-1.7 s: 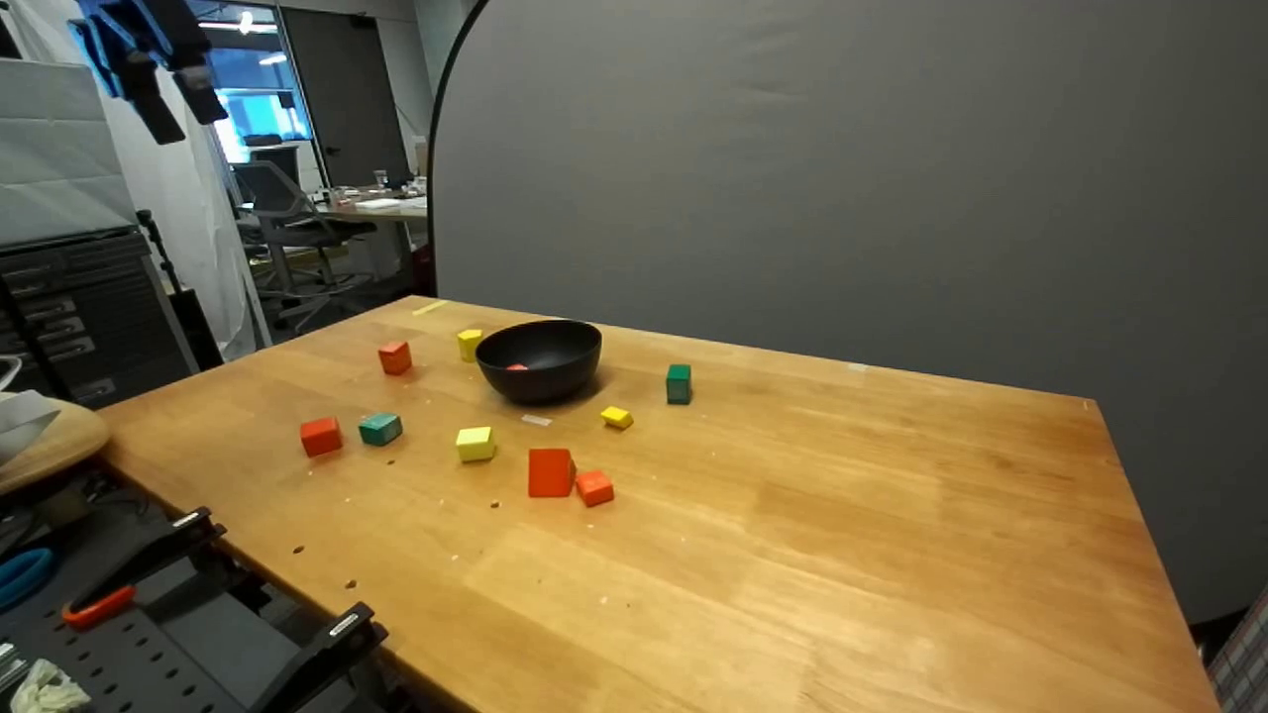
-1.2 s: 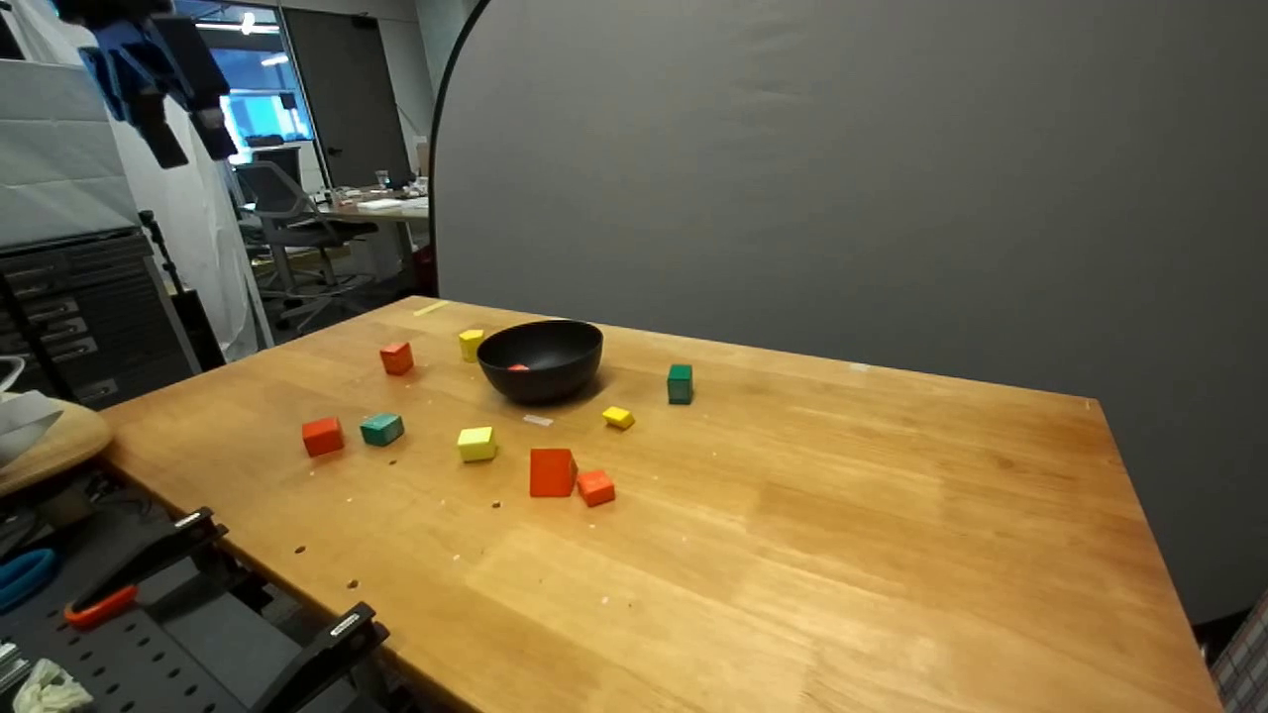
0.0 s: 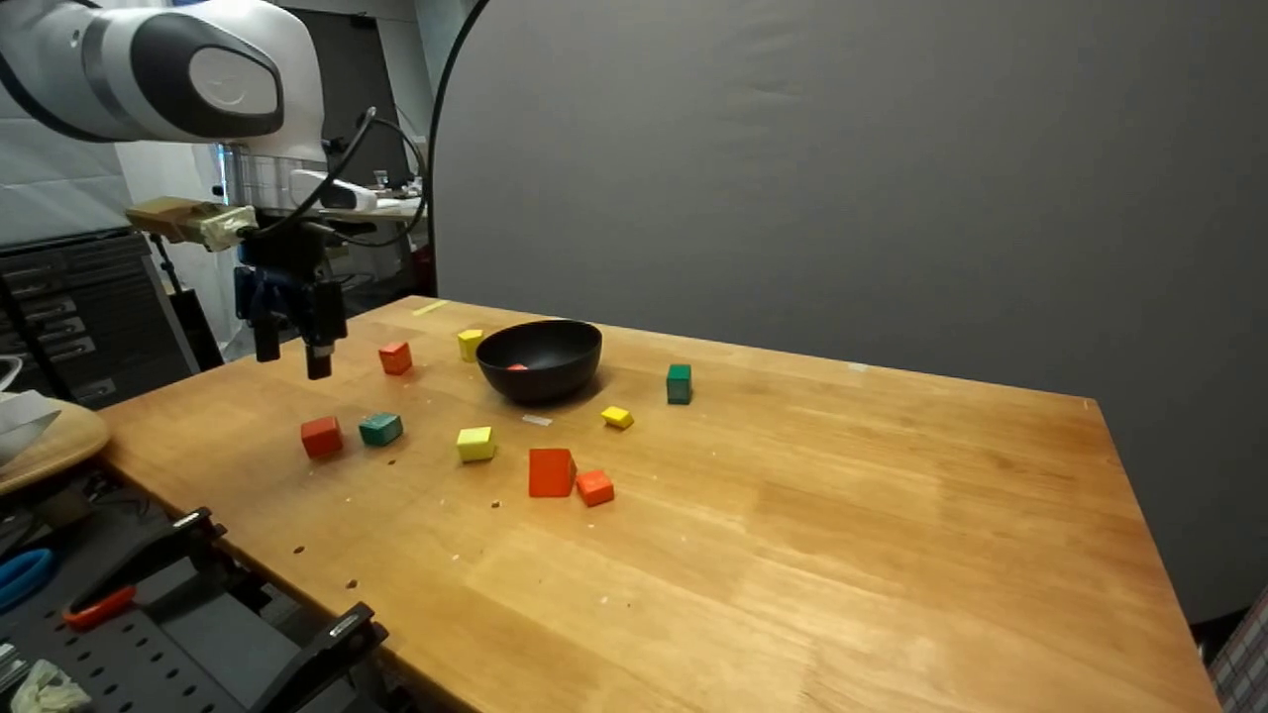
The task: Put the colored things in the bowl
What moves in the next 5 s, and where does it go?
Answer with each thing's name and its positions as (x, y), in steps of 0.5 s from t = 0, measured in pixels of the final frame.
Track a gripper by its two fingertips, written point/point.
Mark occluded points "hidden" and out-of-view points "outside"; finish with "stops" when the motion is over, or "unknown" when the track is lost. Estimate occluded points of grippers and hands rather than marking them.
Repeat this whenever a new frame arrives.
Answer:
green block: (380, 428) (380, 428) (380, 428) (385, 424) (418, 363) (492, 314) (551, 356) (553, 368) stops
gripper: (319, 376)/(271, 361) (357, 426)/(311, 406) (392, 437)/(354, 418) (393, 442)/(375, 432) (424, 384)/(406, 378) (508, 322)/(491, 318) (533, 356)/(512, 348) (469, 334)/(428, 320) (299, 390)/(265, 360) (294, 405)/(261, 374) (324, 426)/(290, 397)

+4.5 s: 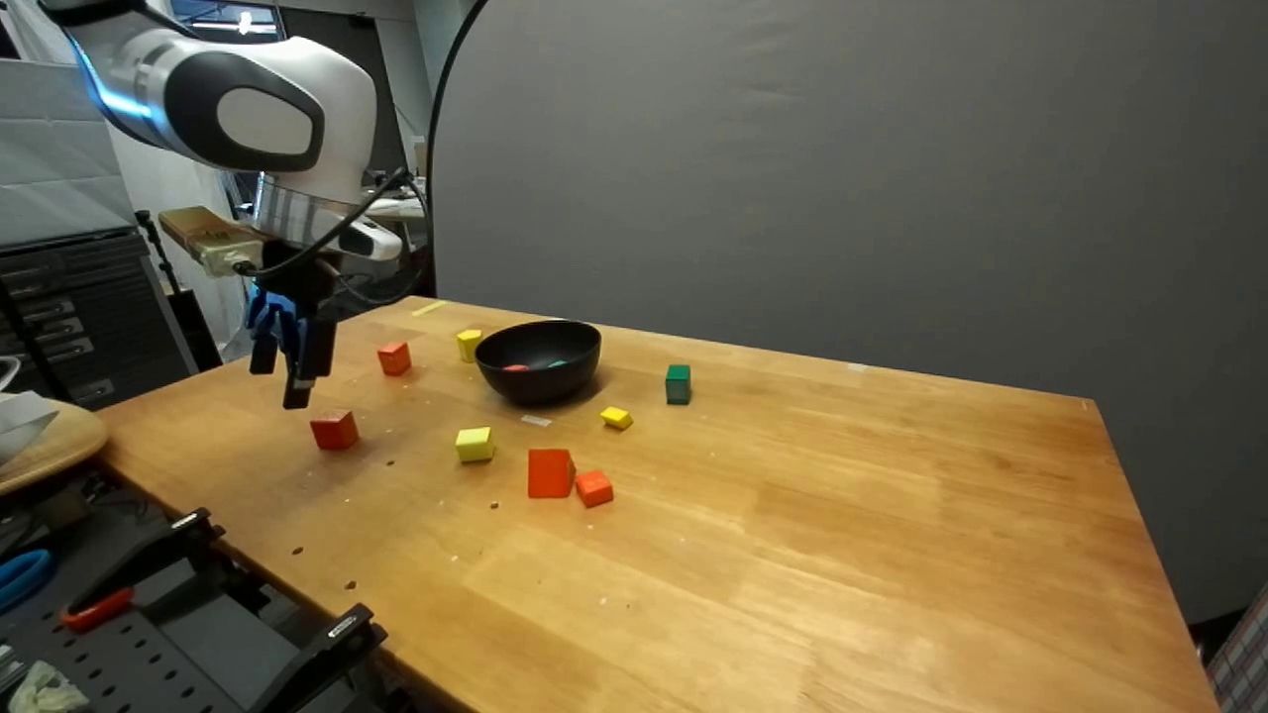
red block: (335, 430) (344, 428) (352, 426) (361, 424) (361, 424) (361, 424) (361, 424) (361, 424) (367, 424) (388, 401) (437, 347)
gripper: (296, 405)/(263, 375) (326, 428)/(292, 399) (319, 458)/(299, 441) (333, 432)/(327, 428) (352, 400)/(329, 387) (334, 402)/(303, 377) (378, 416)/(358, 382) (356, 433)/(335, 398) (343, 444)/(330, 422) (375, 428)/(366, 416) (428, 354)/(415, 348)

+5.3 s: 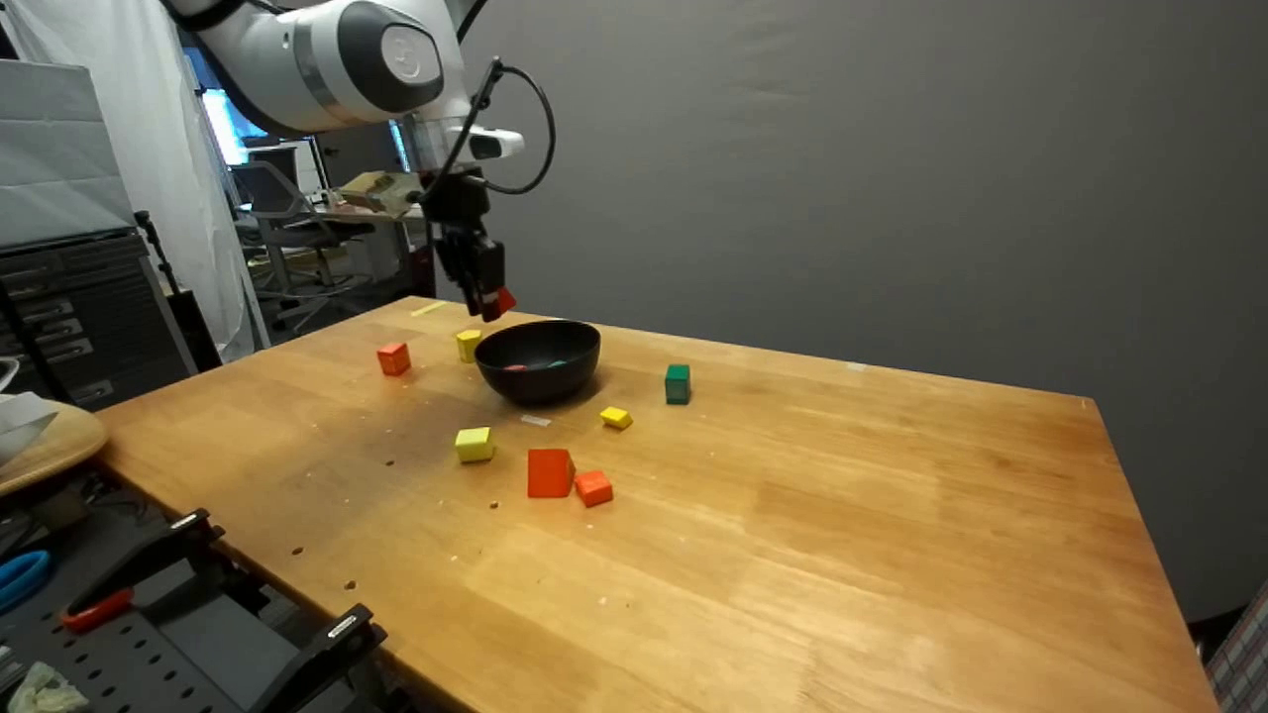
red block: (495, 303) (567, 355) stops
orange-red cube: (394, 358) (394, 358) (394, 358) (394, 358) (394, 358) (394, 358) (394, 358) (400, 349) (431, 316) (503, 281) (547, 310)
gripper: (493, 319)/(481, 315) (555, 340)/(533, 332) (514, 269)/(461, 269) (452, 234)/(397, 244) (452, 288)/(399, 293) (444, 323)/(391, 328) (429, 346)/(375, 349) (414, 363)/(383, 365) (440, 316)/(419, 318) (540, 279)/(520, 283) (557, 295)/(528, 301)

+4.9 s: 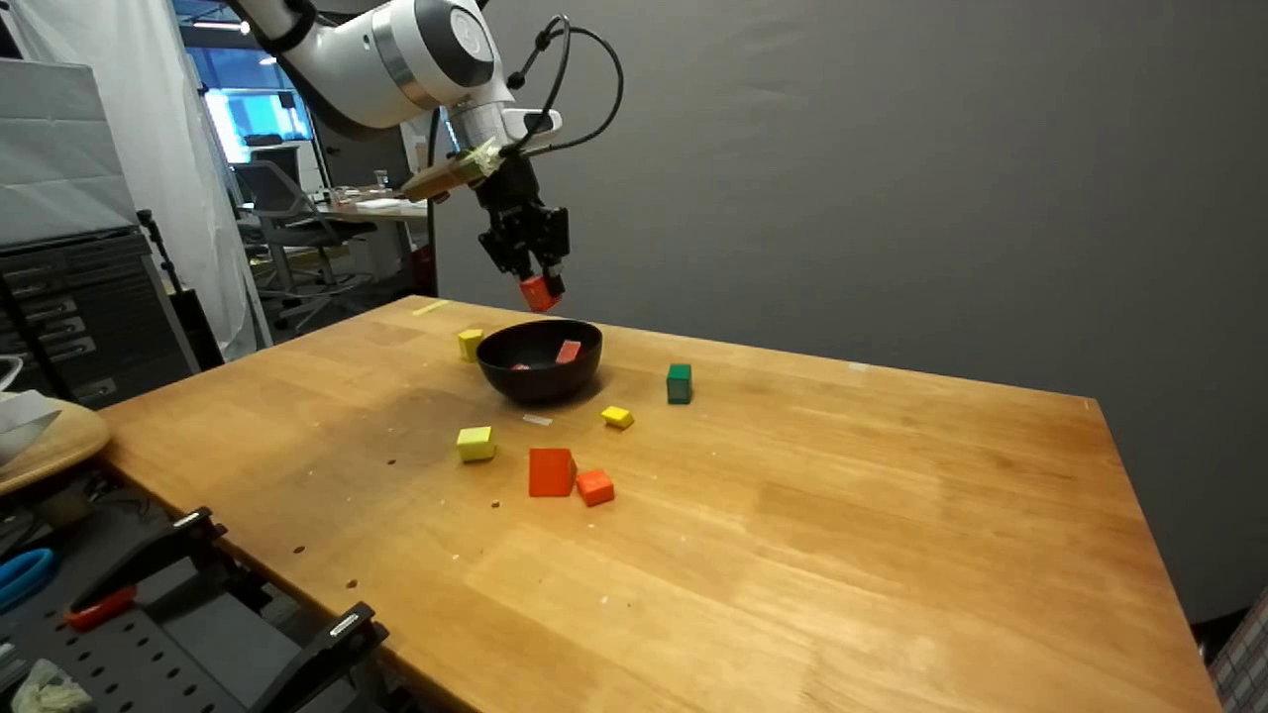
orange-red cube: (539, 293) (571, 358) stops
yellow block: (472, 345) (472, 345) (472, 345) (472, 345) (472, 345) (473, 344) (481, 343) (504, 345) (527, 348) (546, 352) (545, 355)
gripper: (559, 294)/(537, 299) (535, 268)/(486, 281) (500, 276)/(446, 285) (502, 271)/(447, 278) (503, 311)/(448, 317) (505, 338)/(452, 341) (501, 348)/(471, 350) (516, 308)/(492, 310) (538, 293)/(515, 295) (542, 268)/(495, 271) (534, 250)/(483, 259)

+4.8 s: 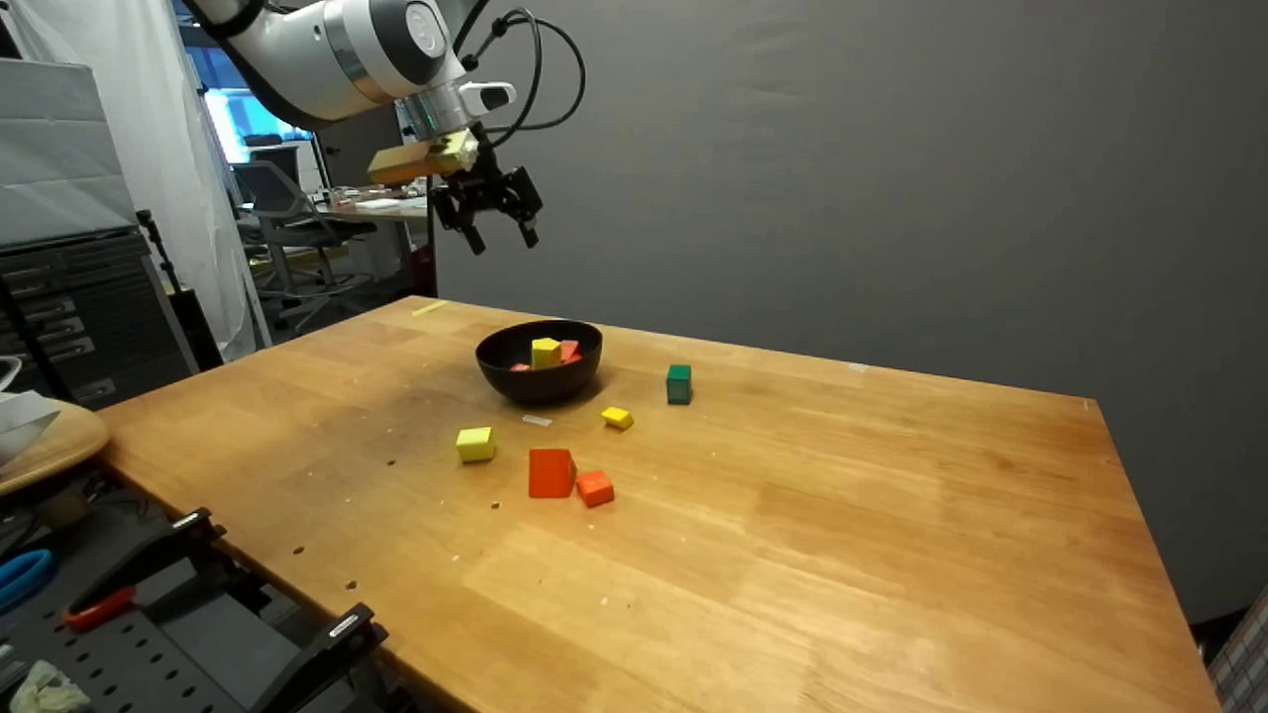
small yellow block: hidden hidden hidden hidden hidden hidden (571, 321) (583, 281) (576, 300) (563, 336) (561, 343)
gripper: (533, 244)/(483, 252) (533, 253)/(477, 266) (535, 255)/(478, 269) (577, 279)/(524, 293) (590, 314)/(538, 325) (587, 332)/(549, 339) (583, 330)/(565, 334) (600, 272)/(582, 278) (580, 319)/(561, 323) (552, 322)/(509, 322) (558, 299)/(513, 292)

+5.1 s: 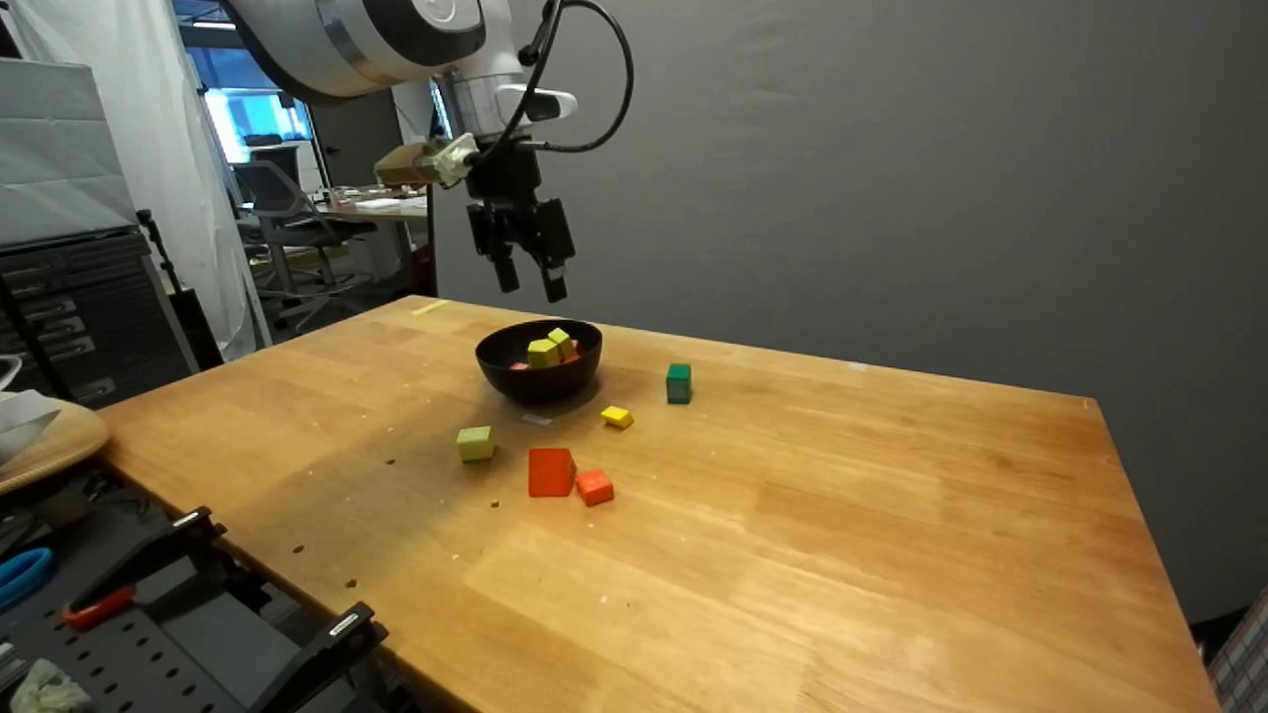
dark green block: (678, 384) (678, 384) (678, 384) (678, 384) (678, 384) (678, 384) (678, 384) (686, 371) (634, 311) (549, 295) hidden
gripper: (558, 300)/(513, 293) (562, 316)/(525, 305) (637, 322)/(605, 307) (648, 312)/(601, 303) (661, 299)/(605, 288) (714, 339)/(654, 342) (703, 398)/(651, 389) (701, 394)/(679, 389) (662, 313)/(640, 311) (543, 305)/(521, 301) (541, 324)/(497, 311)

